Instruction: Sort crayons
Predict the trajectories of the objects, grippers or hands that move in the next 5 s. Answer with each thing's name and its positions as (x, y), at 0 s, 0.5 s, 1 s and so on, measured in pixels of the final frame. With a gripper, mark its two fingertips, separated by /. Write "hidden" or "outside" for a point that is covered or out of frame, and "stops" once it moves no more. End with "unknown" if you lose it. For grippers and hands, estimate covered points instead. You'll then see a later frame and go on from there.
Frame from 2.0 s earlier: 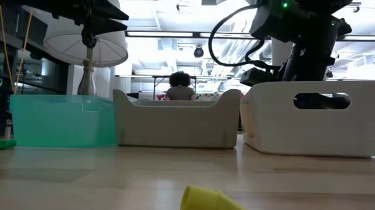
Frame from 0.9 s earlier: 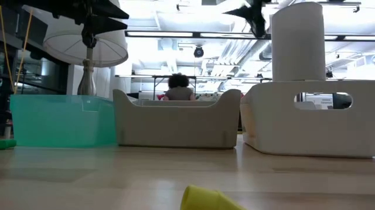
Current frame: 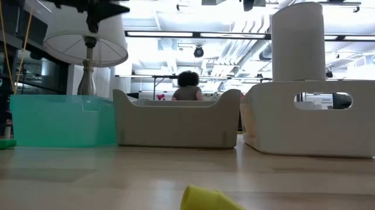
robot's left gripper: (130, 9)/outside (52, 6)/outside outside outside outside outside outside outside outside outside outside
robot's right gripper: outside outside outside outside outside outside/(209, 1) outside outside outside outside outside

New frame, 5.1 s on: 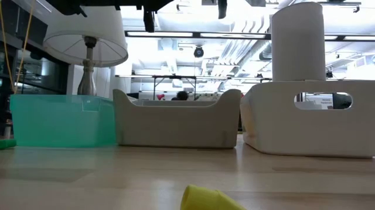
yellow-green crayon: hidden hidden hidden (229, 3) (257, 44) (287, 83) (306, 104) hidden hidden hidden hidden
robot's left gripper: outside outside (159, 15)/(160, 3) (138, 17)/(140, 6) (139, 23)/(141, 12) (139, 22)/(141, 12) (140, 18)/(142, 6) (140, 18)/(142, 6) (140, 18)/(142, 6) (140, 18)/(142, 6) outside
robot's right gripper: outside outside outside outside (240, 44)/(240, 44) (265, 82)/(265, 82) (278, 127)/(280, 128) (277, 128)/(279, 129) (279, 114)/(288, 119) (254, 71)/(269, 87) outside

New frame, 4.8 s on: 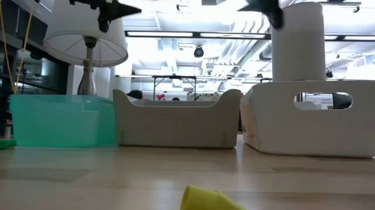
robot's left gripper: (142, 10)/outside outside outside outside outside (145, 1)/outside (119, 87)/(127, 85) (107, 120)/(115, 121) (107, 128)/(115, 130) (106, 133)/(113, 135) (109, 135)/(110, 135)
robot's right gripper: outside/(231, 13) outside outside outside/(216, 11) (212, 5)/(217, 19) (213, 8)/(218, 22) (215, 26)/(222, 36) (217, 32)/(225, 43) (217, 33)/(225, 43) (220, 38)/(228, 47) (220, 38)/(228, 47)

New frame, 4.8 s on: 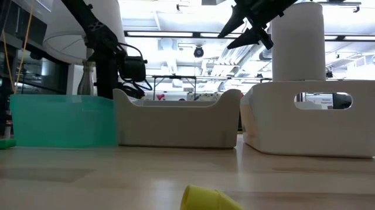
olive crayon: hidden hidden (141, 67) (168, 17) (180, 4) (186, 2) (190, 1) (190, 1) hidden (230, 4) (266, 49)
robot's left gripper: (108, 135)/(112, 135) (110, 135)/(110, 135) (136, 85)/(136, 85) (169, 7)/(169, 7) outside outside outside outside (177, 11)/(178, 2) (149, 9)/outside (150, 14)/(152, 4)
robot's right gripper: (220, 38)/(228, 47) (220, 39)/(228, 48) (220, 39)/(228, 48) (207, 2)/(210, 16) outside outside outside outside outside outside (251, 44)/(251, 45)

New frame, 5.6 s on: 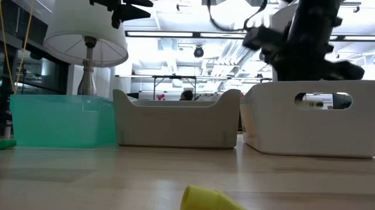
robot's left gripper: (150, 15)/(152, 7) (150, 16)/(152, 7) (150, 16)/(152, 7) (150, 16)/(152, 7) (150, 16)/(152, 6) outside stops
robot's right gripper: (280, 109)/(280, 109) (278, 133)/(279, 133) (279, 136)/(284, 137) (273, 100)/(292, 107) (249, 30)/(257, 42) outside/(209, 2) outside/(209, 3) outside/(209, 4) (204, 65)/(214, 72) (223, 118)/(231, 119) (235, 121)/(236, 121)

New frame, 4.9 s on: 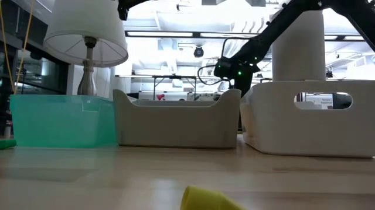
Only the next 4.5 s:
robot's left gripper: outside outside outside (153, 3)/outside (153, 3)/outside (153, 3)/outside (153, 3)/outside (153, 4)/outside (153, 4)/outside (153, 7)/outside
robot's right gripper: (236, 120)/(236, 120) (231, 129)/(231, 129) (229, 122)/(229, 122) (235, 118)/(235, 118) (253, 113)/(253, 113) (259, 123)/(264, 124) (260, 133)/(270, 135) (270, 138)/(271, 138) (264, 134)/(265, 134) (227, 109)/(227, 109)

